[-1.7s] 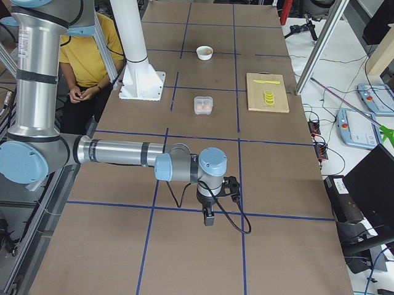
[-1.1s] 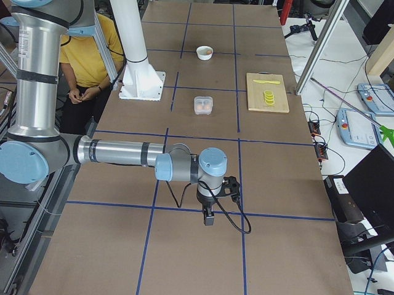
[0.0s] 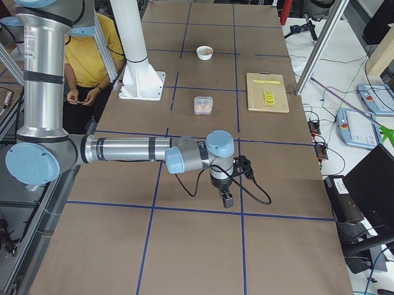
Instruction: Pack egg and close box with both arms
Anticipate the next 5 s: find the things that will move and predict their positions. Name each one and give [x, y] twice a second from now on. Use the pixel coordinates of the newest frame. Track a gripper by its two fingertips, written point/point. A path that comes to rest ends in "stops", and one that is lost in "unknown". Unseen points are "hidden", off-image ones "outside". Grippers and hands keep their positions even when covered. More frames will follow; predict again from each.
robot's left gripper: outside outside [243, 5]/[233, 10] [233, 26]/[223, 30] [218, 43]/[208, 45] [212, 49]/[203, 51] [210, 52]/[201, 53] [209, 51]/[201, 53] [209, 52]/[201, 53] [210, 53]/[202, 54] [211, 54]/[203, 56]

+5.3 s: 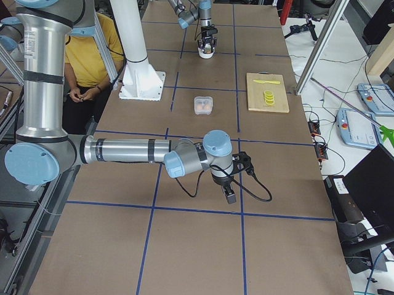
brown egg: [207, 52] [207, 51] [207, 51] [206, 51] [206, 49] [207, 50] [209, 54] [208, 61] [201, 75] [200, 84] [199, 91]
robot's left gripper: [210, 54]/[203, 56] [210, 54]/[203, 56] [209, 55]/[203, 56] [209, 55]/[203, 56] [207, 51]/[201, 52] [211, 50]/[204, 50] [216, 56]/[209, 56] [209, 63]/[201, 62] [204, 77]/[196, 77] [200, 89]/[193, 90] [204, 92]/[196, 93]

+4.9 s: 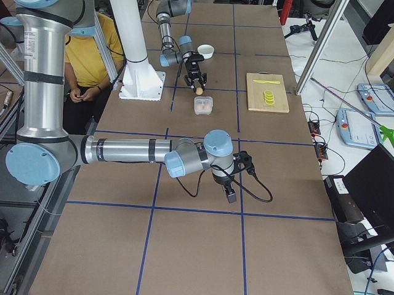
brown egg: [199, 91] [199, 93] [200, 95] [201, 97] [200, 99] [200, 101] stops
robot's left gripper: [202, 92]/[194, 93] [205, 94]/[198, 96] [205, 97]/[198, 99] [204, 98]/[197, 100] [204, 98]/[195, 99] [204, 96]/[192, 98] [209, 91]/[197, 93] [216, 71]/[205, 75] [235, 43]/[225, 50] [242, 19]/[236, 27] outside

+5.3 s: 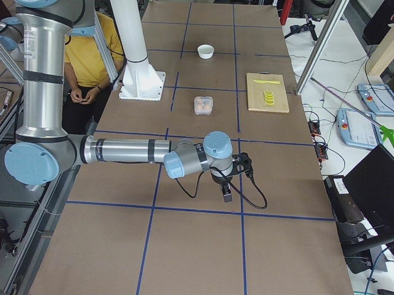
robot's right gripper: [222, 178]/[227, 198] [220, 171]/[224, 191] [212, 140]/[215, 157] [204, 126]/[205, 134] [205, 105]/[205, 105] [205, 98]/[205, 98] [211, 109]/[211, 109] [218, 130]/[218, 130] [221, 166]/[221, 166] [217, 185]/[220, 201] [207, 193]/[208, 214]

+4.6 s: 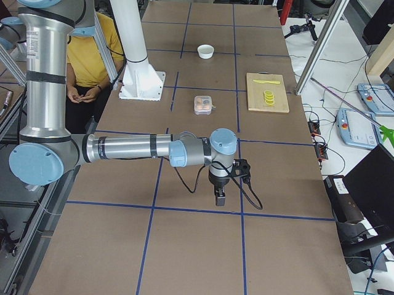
robot's right gripper: [215, 186]/[218, 204] [206, 193]/[207, 214] [204, 196]/[204, 217] stops

